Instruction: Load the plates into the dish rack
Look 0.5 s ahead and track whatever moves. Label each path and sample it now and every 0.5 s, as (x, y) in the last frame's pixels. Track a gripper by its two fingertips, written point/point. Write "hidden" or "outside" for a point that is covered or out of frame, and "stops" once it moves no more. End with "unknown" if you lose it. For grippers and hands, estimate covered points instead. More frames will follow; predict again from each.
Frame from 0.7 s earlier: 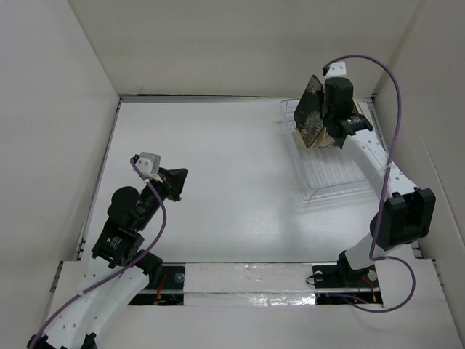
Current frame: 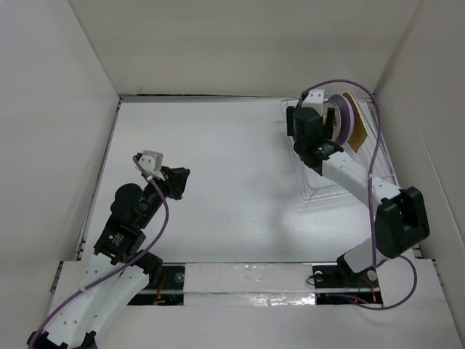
robot's left gripper: (185, 168)/(189, 169) (181, 161)/(198, 163)
robot's right gripper: (299, 120)/(325, 122) (271, 161)/(295, 157)

